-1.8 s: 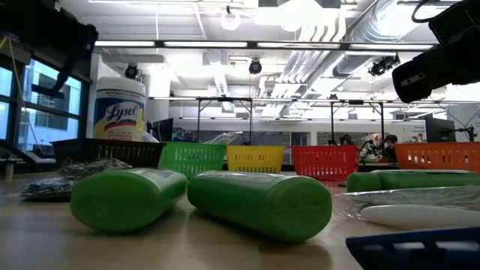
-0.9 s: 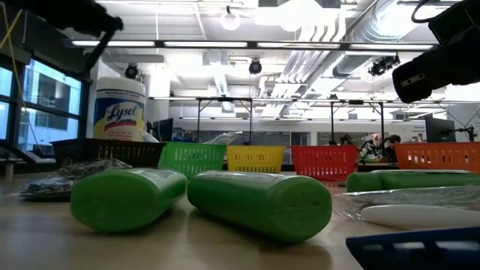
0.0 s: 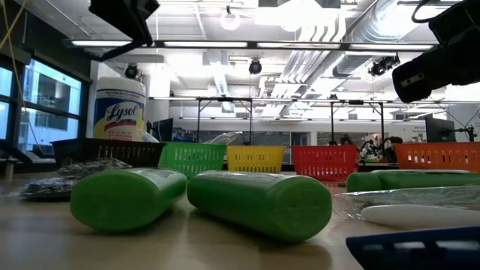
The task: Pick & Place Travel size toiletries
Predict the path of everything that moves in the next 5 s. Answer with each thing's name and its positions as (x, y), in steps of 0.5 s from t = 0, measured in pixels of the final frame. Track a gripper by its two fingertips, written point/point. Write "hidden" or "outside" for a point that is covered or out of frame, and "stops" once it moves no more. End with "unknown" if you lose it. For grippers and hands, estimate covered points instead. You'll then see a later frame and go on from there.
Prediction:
black razor: (115, 51) (113, 66) (109, 81) (105, 99) (106, 115) (106, 125) (105, 136) (105, 142) hidden hidden hidden
robot's left gripper: (149, 44)/(147, 43) (145, 58)/(144, 58) (140, 74)/(138, 74) (127, 102)/(125, 102) (135, 121)/(133, 121) (137, 137)/(135, 137) (132, 151)/(130, 151) (131, 155)/(128, 155) (135, 153)/(123, 154) (153, 82)/(144, 77) outside

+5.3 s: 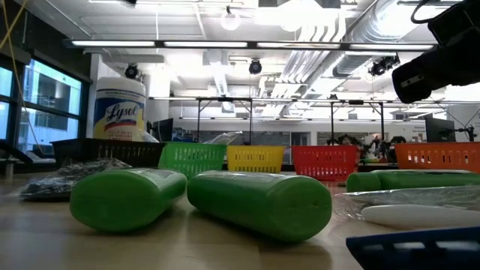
robot's left gripper: outside (130, 25)/(130, 25) (117, 52)/(117, 52) (114, 76)/(114, 76) (102, 67)/(102, 67) (107, 78)/(107, 78) stops
robot's right gripper: (416, 62)/(415, 63) (415, 62)/(414, 62) (415, 60)/(414, 61) (409, 63)/(408, 63) (398, 48)/(397, 48) (388, 52)/(388, 52) (392, 61)/(391, 62) (392, 63)/(391, 63) (392, 62)/(391, 63) (387, 55)/(387, 55) (377, 71)/(377, 71)

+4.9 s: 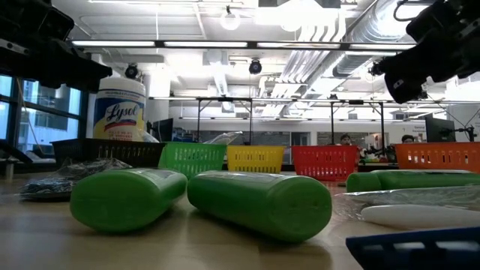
robot's right gripper: (379, 66)/(378, 67) (373, 69)/(372, 70) (373, 70)/(372, 70) (375, 44)/(374, 44) (382, 26)/(381, 27) (382, 34)/(381, 34) (380, 47)/(379, 48) (380, 48)/(379, 49) (378, 50)/(377, 50) (378, 51)/(377, 52) (385, 55)/(384, 56)

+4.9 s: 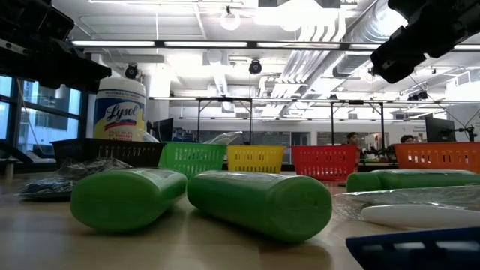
robot's left gripper: (106, 78)/(106, 78) (106, 78)/(106, 78) (105, 79)/(105, 79) (105, 90)/(105, 90) stops
robot's right gripper: (379, 53)/(378, 53) (428, 51)/(428, 51) outside outside outside outside outside outside outside outside outside

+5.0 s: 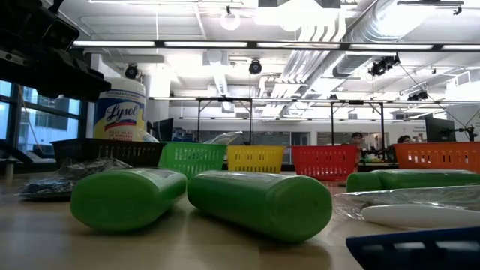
black comb in plastic wrap: hidden hidden hidden hidden hidden hidden hidden (476, 120) (477, 119) (474, 114) (463, 102)
robot's left gripper: (105, 92)/(105, 92) (105, 92)/(105, 92) (105, 92)/(105, 92) (107, 89)/(107, 89) (107, 89)/(107, 89) (107, 89)/(107, 89) (107, 89)/(107, 89) (107, 89)/(107, 89) (107, 88)/(107, 88) (117, 94)/(117, 94) (118, 94)/(118, 94)

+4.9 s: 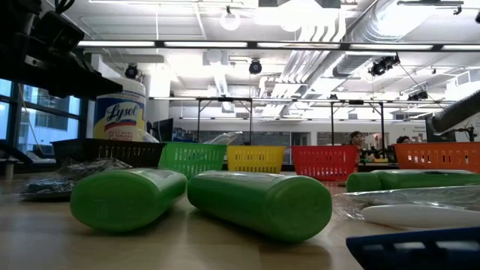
black comb in plastic wrap: (469, 107) (439, 79) (408, 65) (375, 70) (350, 82) (337, 103) (331, 129) (332, 141) hidden hidden hidden
robot's right gripper: outside (476, 44)/(476, 45) (425, 44)/(425, 44) (377, 60)/(377, 60) (354, 76)/(354, 76) (342, 91)/(342, 91) (332, 125)/(332, 125) (332, 138)/(332, 138) (328, 160)/(328, 160) (324, 158)/(327, 157) (310, 62)/(309, 65)

